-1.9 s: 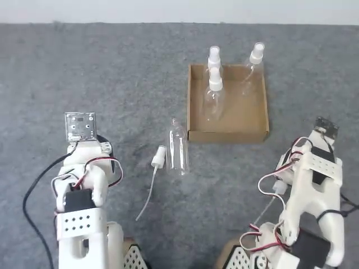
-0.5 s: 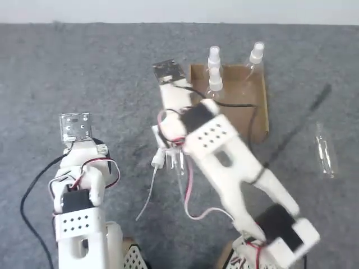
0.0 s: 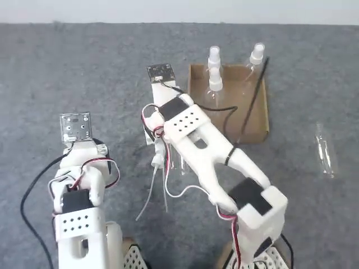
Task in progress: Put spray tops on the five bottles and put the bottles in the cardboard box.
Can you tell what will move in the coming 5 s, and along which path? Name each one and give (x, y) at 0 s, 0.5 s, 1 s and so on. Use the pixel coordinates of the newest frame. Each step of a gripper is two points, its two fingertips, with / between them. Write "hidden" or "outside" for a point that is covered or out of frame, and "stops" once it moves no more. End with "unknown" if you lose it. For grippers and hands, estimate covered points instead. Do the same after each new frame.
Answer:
white spray top with tube: (162, 163) (163, 165) (163, 163) (163, 161) (163, 162) (160, 163) (157, 165) (160, 174) stops
white spray top with tube: (154, 172) (154, 172) (154, 172) (154, 172) (153, 172) (151, 171) (149, 171) hidden (139, 156) (138, 153) (133, 156)
left gripper: (91, 143)/(96, 142) (91, 143)/(96, 142) (91, 143)/(96, 142) (94, 143)/(99, 142) (113, 146)/(125, 146) (129, 148)/(142, 150) (145, 150)/(159, 154) (138, 145)/(146, 147) (142, 142)/(149, 144) (141, 141)/(149, 143) (136, 141)/(144, 143)
right gripper: (156, 146)/(165, 143) (156, 149)/(165, 146) (153, 147)/(169, 141) (159, 142)/(174, 134) (255, 130)/(273, 126) (283, 145)/(302, 141) (311, 161)/(331, 157) (311, 161)/(331, 157) (311, 161)/(331, 157) (311, 160)/(332, 156) (312, 156)/(333, 154)

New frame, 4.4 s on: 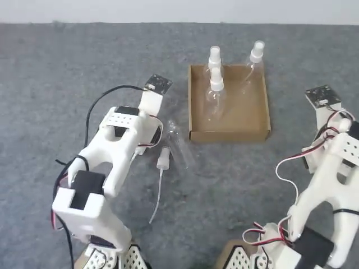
white spray top with tube: (139, 152) (134, 156) (129, 159) (124, 163) (124, 163) (123, 160) (118, 149) (110, 121) (113, 109) (116, 98) (119, 86)
clear plastic bottle: hidden hidden hidden hidden hidden hidden hidden (223, 134) (201, 143) (180, 152) (159, 160)
left gripper: (142, 141)/(150, 143) (137, 141)/(145, 143) (131, 141)/(139, 143) (126, 141)/(134, 143) (126, 141)/(134, 143) (124, 138)/(132, 139) (118, 119)/(127, 120) (105, 86)/(122, 88) (102, 72)/(119, 73) (99, 59)/(115, 58) (96, 46)/(112, 44)
right gripper: (311, 161)/(332, 157) (312, 157)/(333, 154) (312, 153)/(334, 152) (312, 150)/(336, 149) (309, 145)/(331, 145) (311, 140)/(328, 140) (303, 116)/(321, 114) (217, 140)/(234, 129) (192, 147)/(211, 133) (168, 154)/(187, 136) (144, 161)/(163, 140)

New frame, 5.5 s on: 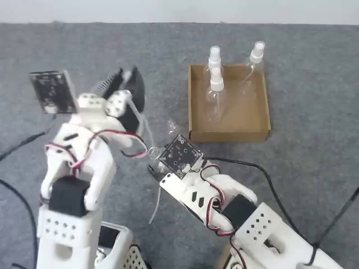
white spray top with tube: (136, 101) (141, 118) (150, 127) (153, 135) (156, 140) (161, 132) (173, 112) (176, 94) (152, 93) (180, 101) (241, 77)
clear plastic bottle: (161, 164) (159, 160) (160, 157) (161, 157) (162, 157) (166, 150) (177, 133) (180, 118) (159, 117) (182, 122) (236, 99)
left gripper: (121, 68)/(135, 66) (127, 89)/(141, 88) (140, 103)/(154, 104) (133, 98)/(152, 100) (130, 98)/(149, 101) (132, 109)/(147, 111) (127, 121)/(146, 123) (126, 131)/(150, 136) (138, 132)/(169, 150) (139, 133)/(171, 149) (138, 133)/(169, 145)
right gripper: (148, 166)/(166, 146) (144, 164)/(159, 140) (146, 157)/(161, 133) (144, 153)/(162, 133) (144, 152)/(163, 134) (149, 145)/(168, 128) (160, 125)/(183, 110) (163, 109)/(189, 96) (142, 112)/(166, 98) (165, 116)/(189, 104) (224, 95)/(248, 88)

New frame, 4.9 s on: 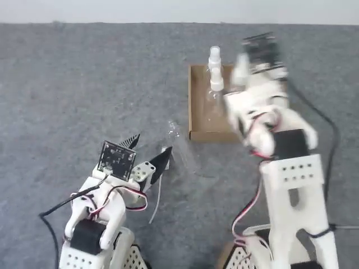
white spray top with tube: (240, 77) (245, 77) (251, 77) (256, 77) (258, 78) (259, 78) (260, 78) hidden hidden (261, 77) (261, 77)
clear plastic bottle: (235, 99) (240, 98) (246, 98) (251, 97) stops
left gripper: (140, 134)/(172, 146) (133, 132)/(155, 140) (125, 129)/(139, 134) (118, 127)/(122, 128) (118, 127)/(122, 128) (118, 127)/(122, 128) (118, 127)/(122, 128) (118, 126)/(122, 127) (103, 127)/(107, 127) (87, 128)/(91, 127) (85, 129)/(90, 128)
right gripper: (223, 96)/(247, 89) (229, 90)/(253, 85) (236, 84)/(258, 82) (242, 78)/(264, 79) (242, 78)/(265, 79) (241, 82)/(269, 81) (242, 79)/(274, 78) (250, 59)/(283, 58) (212, 94)/(241, 87) (169, 145)/(194, 130) (169, 156)/(193, 141)

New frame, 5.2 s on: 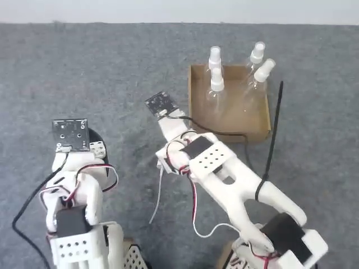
white spray top with tube: (160, 174) (160, 174) (157, 175) (161, 174) (163, 174) (158, 173) (147, 172) (140, 173) (137, 173) stops
clear plastic bottle: hidden hidden hidden (226, 142) (278, 143) (318, 150) (316, 155) hidden hidden (292, 159) (292, 159)
left gripper: (84, 129)/(89, 128) (84, 129)/(89, 128) (84, 129)/(89, 128) (113, 135)/(126, 137) (137, 147)/(156, 150) (143, 154)/(158, 156) (145, 153)/(154, 155) (141, 150)/(150, 152) (139, 149)/(148, 151) stops
right gripper: (169, 161)/(192, 146) (171, 163)/(191, 149) (165, 170)/(181, 158) (208, 161)/(224, 151) (272, 161)/(289, 154) (306, 169)/(325, 166) (305, 173)/(326, 169) (309, 174)/(330, 169) (312, 151)/(335, 150) (302, 152)/(325, 154) (278, 147)/(303, 144)

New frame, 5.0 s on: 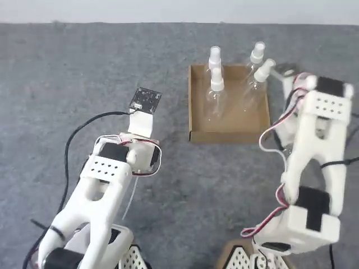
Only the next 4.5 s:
white spray top with tube: (137, 174) (137, 174) (137, 174) (133, 168) (110, 135) (84, 103) (83, 93) (105, 95) (124, 107) (142, 118)
clear plastic bottle: (292, 159) hidden hidden hidden hidden (179, 149) (159, 162) (153, 163) (156, 159) (160, 159)
left gripper: (139, 151)/(148, 153) (139, 151)/(148, 153) (139, 152)/(148, 154) (134, 144)/(143, 146) (107, 109)/(118, 109) (71, 80)/(90, 76) (63, 70)/(83, 65) (88, 71)/(107, 67) (110, 84)/(126, 80) (132, 98)/(148, 97)
right gripper: (278, 147)/(303, 144) (278, 156)/(301, 151) (286, 163)/(302, 159) (301, 158)/(317, 156) (261, 143)/(278, 137) (170, 154)/(187, 140) (144, 164)/(161, 146) (136, 165)/(153, 146) (138, 161)/(156, 142) (142, 162)/(161, 141)

